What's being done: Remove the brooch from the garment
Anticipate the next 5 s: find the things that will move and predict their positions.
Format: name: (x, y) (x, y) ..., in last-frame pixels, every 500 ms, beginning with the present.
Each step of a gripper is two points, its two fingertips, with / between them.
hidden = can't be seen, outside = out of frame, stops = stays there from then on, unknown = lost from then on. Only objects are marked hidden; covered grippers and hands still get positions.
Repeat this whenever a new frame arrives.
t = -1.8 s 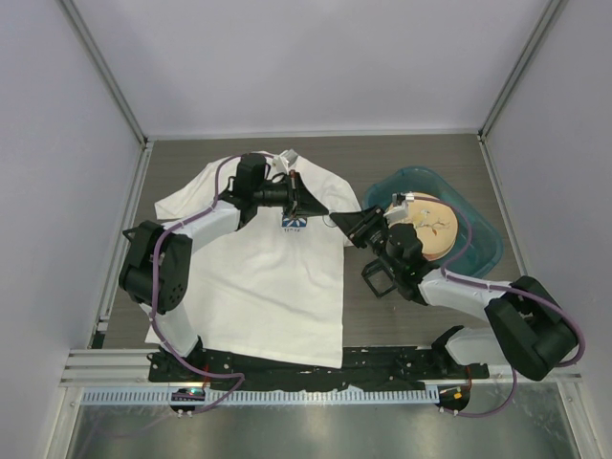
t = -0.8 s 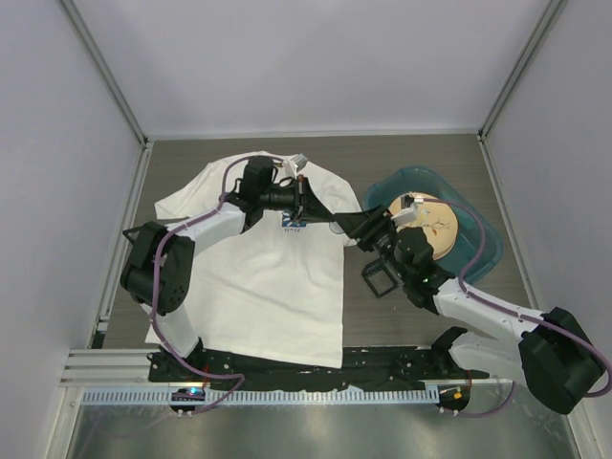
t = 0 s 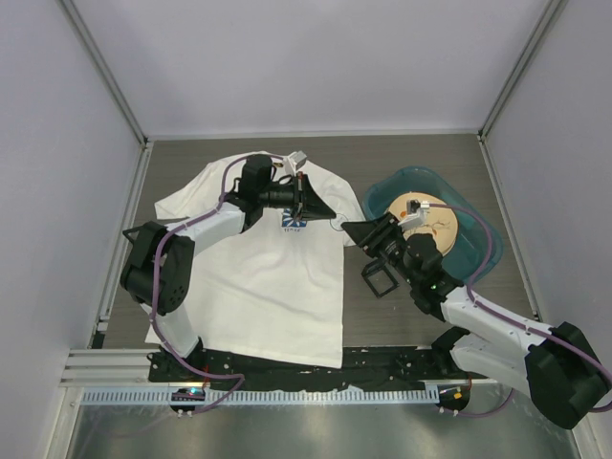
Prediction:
round blue brooch: (338, 223) (340, 225) (348, 246) hidden hidden hidden hidden hidden hidden hidden (381, 281)
robot's left gripper: (335, 214)/(335, 214) (337, 216)/(337, 216) (304, 199)/(313, 193) (298, 199)/(308, 194) (301, 202)/(310, 196) (301, 202)/(311, 196) (302, 202)/(311, 197) (303, 204)/(312, 198) (303, 204)/(312, 198) (303, 203)/(312, 197) (261, 187)/(267, 179)
robot's right gripper: (344, 223)/(349, 226) (346, 224)/(346, 224) (364, 228)/(364, 228) (380, 285)/(380, 285) (392, 275)/(392, 275) (392, 272)/(392, 272) (392, 272)/(392, 272) (390, 274)/(391, 274) (380, 275)/(389, 273) (368, 274)/(380, 273) (308, 222)/(320, 221)

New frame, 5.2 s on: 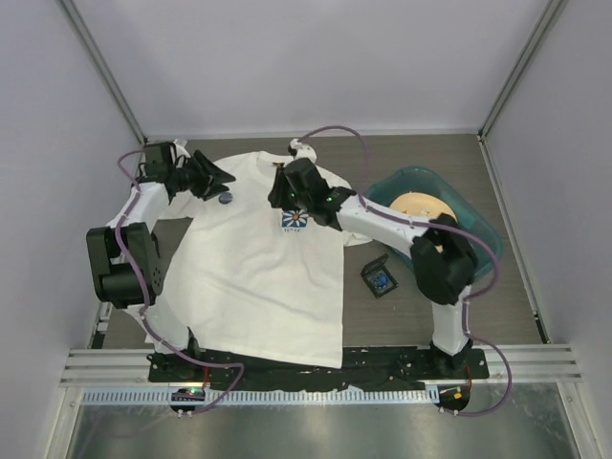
robot's left gripper: (229, 187)/(235, 178) (222, 187)/(227, 181) (219, 199)/(222, 196) (218, 200)/(220, 197) (219, 200)/(222, 197) (219, 202)/(225, 194) (221, 210)/(225, 197) (220, 202)/(223, 187) (221, 203)/(226, 190) (225, 201)/(225, 200) (236, 201)/(237, 201)
robot's right gripper: (272, 196)/(283, 196) (235, 182)/(245, 182) (231, 191)/(240, 191) (230, 193)/(238, 194) (228, 195)/(233, 196) (230, 198)/(230, 197) (228, 199)/(229, 198) (227, 204)/(227, 204) (228, 205)/(228, 205) (228, 208)/(233, 204) (244, 197)/(252, 193)

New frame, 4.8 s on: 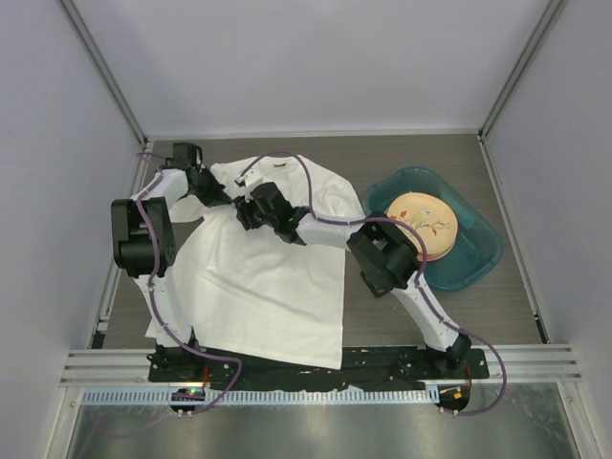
robot's right gripper: (240, 214)/(250, 207) (246, 184)/(251, 183) (244, 201)/(247, 201) (239, 200)/(242, 199) (240, 201)/(241, 200) (239, 201)/(241, 201) (240, 201)/(243, 201) (241, 202)/(245, 201) (245, 205)/(258, 202) (244, 211)/(253, 205) (233, 206)/(240, 198)

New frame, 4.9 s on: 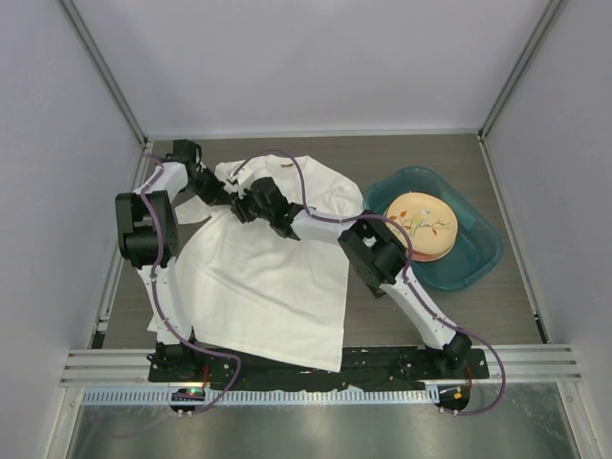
round blue brooch: (233, 202) (233, 201) (232, 197) (235, 191) (236, 186) (229, 187) (223, 188) (220, 188) (219, 190) (218, 194) (217, 195)
robot's left gripper: (234, 202)/(234, 201) (233, 201)/(233, 201) (231, 198)/(231, 198) (226, 196)/(232, 188) (218, 194)/(221, 191) (209, 210)/(212, 206) (208, 209)/(216, 199) (214, 192)/(220, 180) (214, 194)/(221, 179) (211, 200)/(221, 182) (214, 203)/(225, 187)
robot's right gripper: (234, 208)/(241, 200) (234, 205)/(240, 199) (235, 203)/(239, 199) (238, 196)/(238, 195) (237, 190)/(237, 190) (219, 192)/(219, 192) (222, 190)/(222, 190) (222, 190)/(222, 190) (223, 191)/(223, 191) (220, 198)/(220, 198) (220, 199)/(220, 199)

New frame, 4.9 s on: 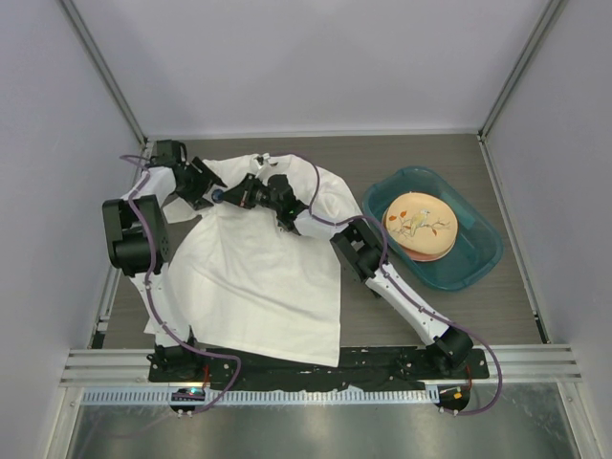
round blue brooch: (217, 195) (216, 195) (213, 195) (210, 196) (226, 180) (246, 178) (256, 182) (257, 186) hidden hidden hidden
robot's left gripper: (213, 203)/(225, 186) (215, 201)/(224, 191) (210, 199)/(219, 190) (207, 200)/(217, 192) (220, 183)/(225, 173) (250, 185)/(254, 174) (254, 186)/(259, 176) (254, 188)/(260, 178) (237, 173)/(247, 154) (263, 181)/(269, 169) (263, 189)/(270, 179)
robot's right gripper: (220, 198)/(220, 198) (220, 199)/(221, 199) (229, 203)/(237, 204) (252, 190)/(261, 193) (259, 189)/(270, 190) (269, 182)/(279, 182) (258, 184)/(262, 182) (259, 183)/(259, 183) (278, 189)/(279, 189) (271, 190)/(271, 190) (276, 185)/(276, 185)

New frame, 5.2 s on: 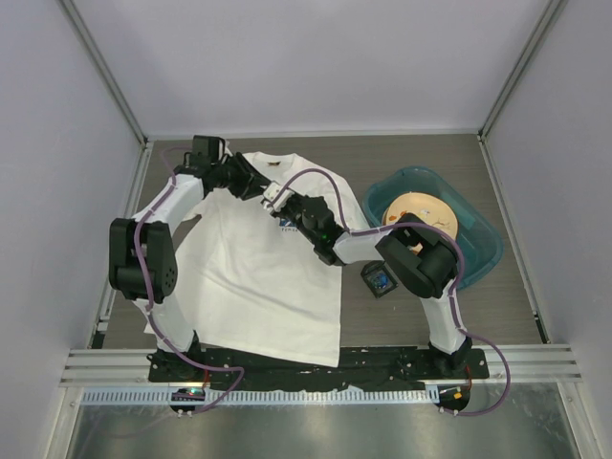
round blue brooch: hidden hidden (268, 180) (276, 176) (279, 176) stops
robot's left gripper: (266, 190)/(271, 183) (268, 184)/(268, 183) (261, 177)/(262, 177) (272, 173)/(272, 173) (274, 173)/(274, 173) (275, 171)/(275, 171) (275, 169)/(276, 169) (277, 171)/(277, 171) (276, 172)/(276, 172) (278, 174)/(278, 174) (279, 177)/(279, 177)
robot's right gripper: (276, 186)/(276, 186) (273, 192)/(281, 183) (295, 171)/(310, 163) (289, 170)/(294, 170) (285, 166)/(286, 166) (284, 169)/(285, 170) (285, 168)/(285, 168) (285, 168)/(285, 168) (285, 168)/(286, 168) (283, 170)/(284, 170) (281, 173)/(282, 173)

